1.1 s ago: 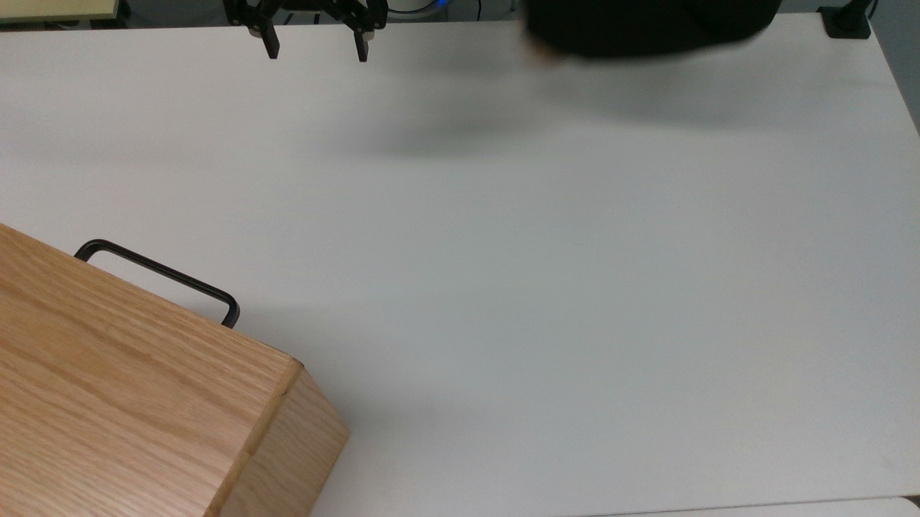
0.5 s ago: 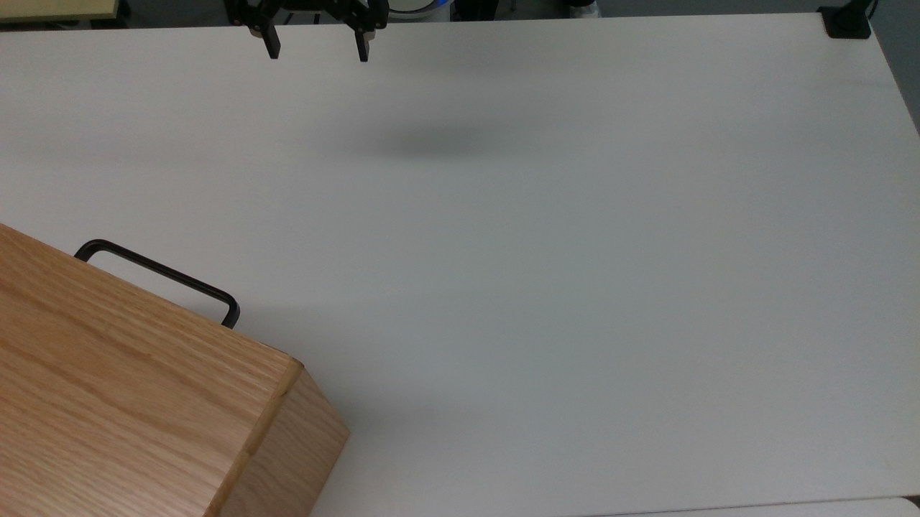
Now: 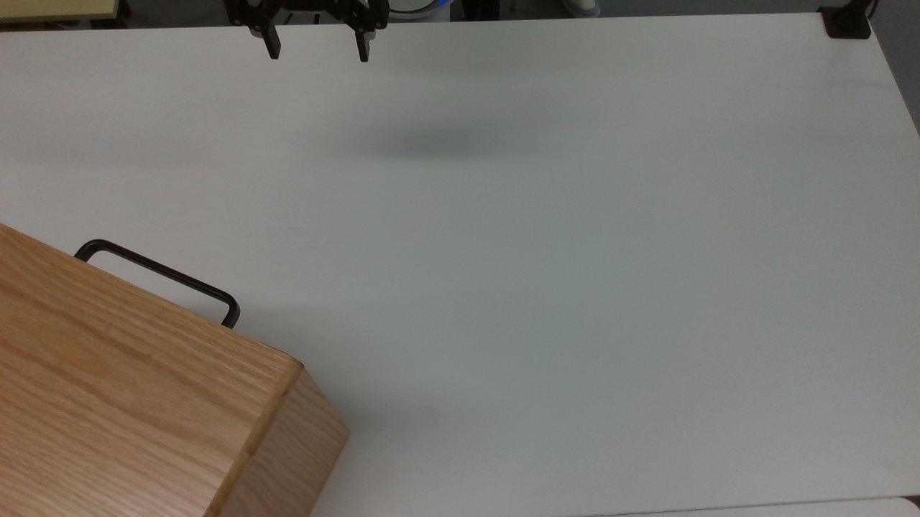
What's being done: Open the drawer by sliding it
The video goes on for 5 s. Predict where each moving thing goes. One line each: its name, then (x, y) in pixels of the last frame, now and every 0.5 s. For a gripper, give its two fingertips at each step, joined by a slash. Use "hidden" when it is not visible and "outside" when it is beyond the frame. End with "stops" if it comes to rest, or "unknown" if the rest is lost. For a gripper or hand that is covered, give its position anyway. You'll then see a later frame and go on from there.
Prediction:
wooden drawer with black handle: hidden hidden hidden hidden hidden hidden hidden hidden (101, 391) (129, 349) (163, 306)
gripper: (282, 54)/(364, 56) (283, 44)/(355, 64) (277, 43)/(313, 78) (267, 100)/(261, 141) (236, 173)/(208, 201) (208, 226)/(186, 244) (201, 256)/(179, 276) (199, 272)/(182, 290) (191, 278)/(183, 287) (216, 242)/(210, 253) (254, 190)/(250, 201)

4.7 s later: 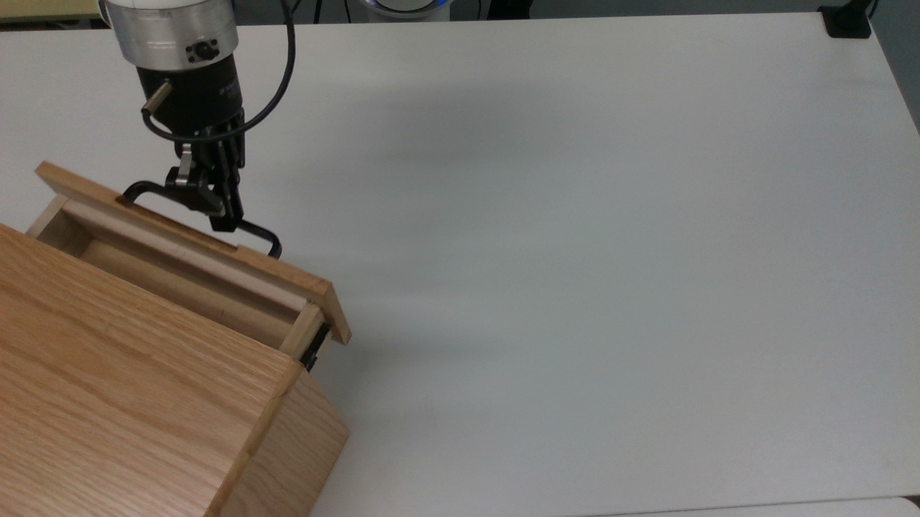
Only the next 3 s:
wooden drawer with black handle: (144, 329) (180, 285) (217, 244) (237, 231) stops
gripper: (234, 219)/(228, 230) (271, 170)/(268, 182) (303, 136)/(302, 148) (341, 117)/(346, 142) (317, 80)/(336, 140) (301, 74)/(347, 121) (285, 60)/(361, 81)

